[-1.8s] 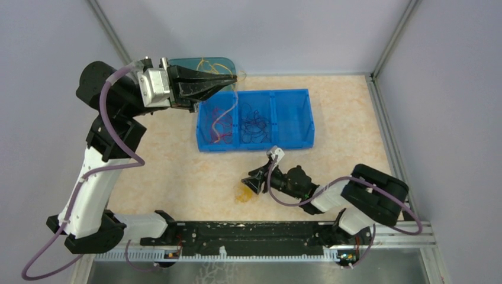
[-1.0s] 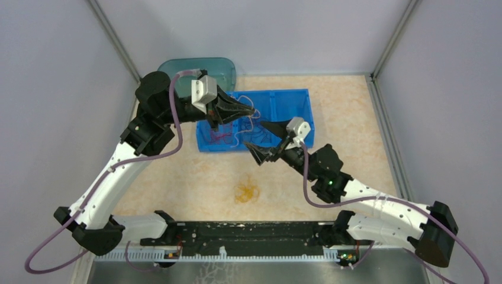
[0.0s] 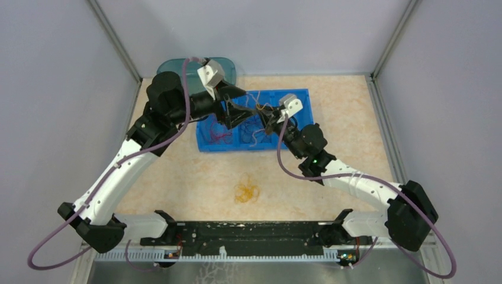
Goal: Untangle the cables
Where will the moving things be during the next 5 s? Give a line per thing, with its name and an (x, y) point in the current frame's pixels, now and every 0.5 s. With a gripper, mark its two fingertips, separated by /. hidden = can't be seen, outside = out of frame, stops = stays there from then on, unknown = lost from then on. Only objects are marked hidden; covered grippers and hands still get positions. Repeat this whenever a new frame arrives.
yellow cable: (257, 116) (283, 115) (292, 119) stops
yellow cable: (246, 191) (246, 191) (246, 191) (246, 191) (246, 191) (246, 191) (246, 191) (245, 190) (238, 186) (228, 181) (219, 183)
short yellow cable: (247, 192) (247, 192) (247, 192) (247, 192) (247, 192) (247, 192) (247, 192) (245, 192) (238, 187) (228, 182) (219, 185)
robot's left gripper: (245, 92)/(256, 110) (220, 93)/(235, 110) (209, 93)/(225, 108) (206, 90)/(221, 106) (199, 94)/(214, 109) (198, 114)/(211, 128) (200, 117)/(211, 132) (200, 128)/(210, 145) (203, 141)/(211, 159) (213, 156)/(216, 173) (218, 166)/(218, 174)
robot's right gripper: (255, 105)/(256, 104) (297, 108)/(298, 108) (292, 113)/(294, 113) (285, 110)/(296, 108) (277, 116)/(288, 113) (252, 172)/(261, 162) (253, 193)/(259, 181) (250, 184)/(252, 178) (243, 172)/(243, 172) (229, 167)/(229, 167) (220, 170)/(220, 169)

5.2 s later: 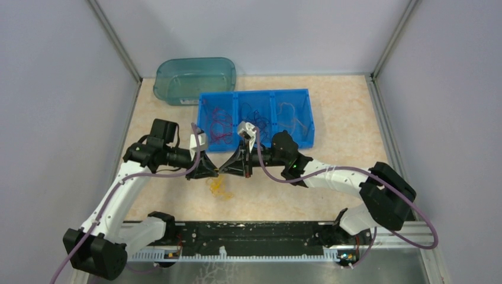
yellow cable: (219, 185) (222, 172) (226, 167) (229, 165) (233, 160) (235, 154) (229, 165) (232, 167) (227, 170) (226, 165) (228, 166)
short yellow cable: (220, 187) (224, 175) (227, 172) (230, 172) (235, 167) (237, 160) (229, 169) (232, 171) (227, 174) stops
robot's left gripper: (219, 171)/(219, 175) (220, 164)/(220, 164) (225, 158)/(225, 158) (228, 158)/(228, 158) (224, 136)/(224, 136) (224, 140)/(224, 140) (224, 147)/(224, 147) (225, 152)/(225, 152) (225, 152)/(225, 152) (226, 150)/(226, 150) (228, 134)/(228, 134)
robot's right gripper: (218, 170)/(218, 170) (220, 168)/(222, 160) (224, 166)/(230, 153) (218, 163)/(223, 155) (231, 172)/(235, 165) (233, 168)/(244, 151) (230, 156)/(239, 140) (237, 160)/(241, 145) (229, 166)/(233, 154) (214, 157)/(219, 148) (212, 160)/(217, 152)

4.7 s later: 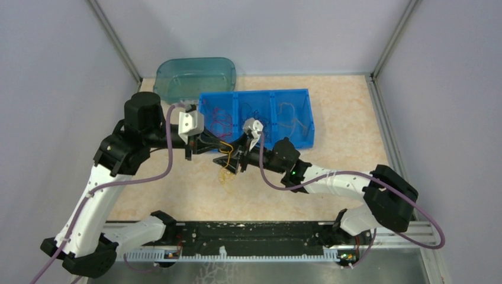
yellow cable: (226, 163) (229, 167) (232, 170) (242, 162) (236, 163) (224, 165) (233, 156) (225, 139) (202, 106) (202, 110) (210, 126)
short yellow cable: (225, 174) (229, 178) (233, 181) (249, 169) (238, 170) (223, 176) (236, 167) (240, 169) (255, 186) (250, 195) (250, 194)
robot's left gripper: (227, 145)/(227, 145) (228, 134)/(228, 134) (228, 148)/(228, 148) (223, 143)/(223, 143) (221, 141)/(221, 141) (220, 136)/(220, 136) (220, 133)/(220, 133) (214, 122)/(214, 122) (180, 66)/(180, 66) (182, 66)/(182, 66) (207, 106)/(207, 106)
robot's right gripper: (213, 159)/(217, 150) (213, 160)/(216, 152) (216, 159)/(221, 148) (233, 160)/(242, 148) (247, 162)/(257, 147) (241, 172)/(250, 158) (229, 166)/(235, 156) (240, 170)/(241, 169) (253, 183)/(253, 183) (246, 188)/(255, 176) (231, 166)/(243, 144)

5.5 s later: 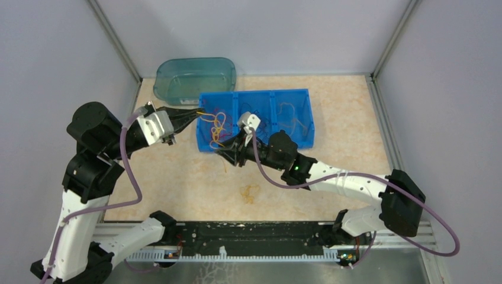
yellow cable: (217, 132) (227, 124) (237, 117) (234, 107) (237, 100) (268, 110) (295, 109) (294, 111) (293, 129) hidden (293, 126)
robot's left gripper: (205, 109)/(205, 109) (197, 103)/(197, 103) (188, 102)/(188, 102) (167, 78)/(167, 78) (166, 75)/(166, 75) (214, 98)/(226, 126) (215, 108)/(226, 135) (210, 111)/(222, 137) (205, 110)/(219, 135) (192, 108)/(208, 127) (193, 119)/(208, 138)
robot's right gripper: (215, 150)/(217, 145) (244, 136)/(245, 135) (271, 122)/(272, 122) (296, 118)/(297, 117) (308, 115)/(309, 115) (287, 105)/(288, 105) (303, 82)/(303, 82) (298, 86)/(299, 86) (287, 96)/(303, 93) (248, 159)/(263, 142) (247, 198)/(255, 187)

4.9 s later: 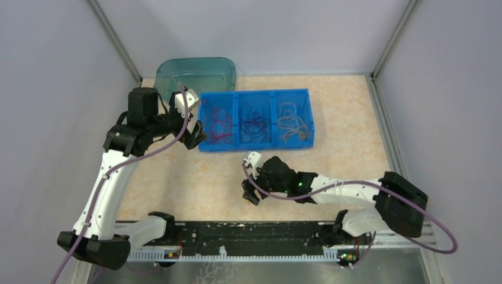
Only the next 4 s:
short yellow cable: (253, 195) (251, 193) (260, 162) (285, 125) (293, 134) stops
robot's left gripper: (194, 117)/(208, 135) (194, 119)/(208, 139) (195, 123)/(209, 142) (196, 125)/(210, 143) (196, 124)/(211, 141) (192, 130)/(208, 142) (191, 140)/(209, 149) (187, 142)/(205, 149) (187, 142)/(205, 147)
robot's right gripper: (243, 195)/(252, 182) (248, 192)/(248, 192) (251, 163)/(251, 162) (281, 123)/(282, 122) (288, 116)/(309, 113) (311, 119)/(335, 122) (341, 147)/(362, 158) (335, 139)/(358, 146) (331, 135)/(353, 140)

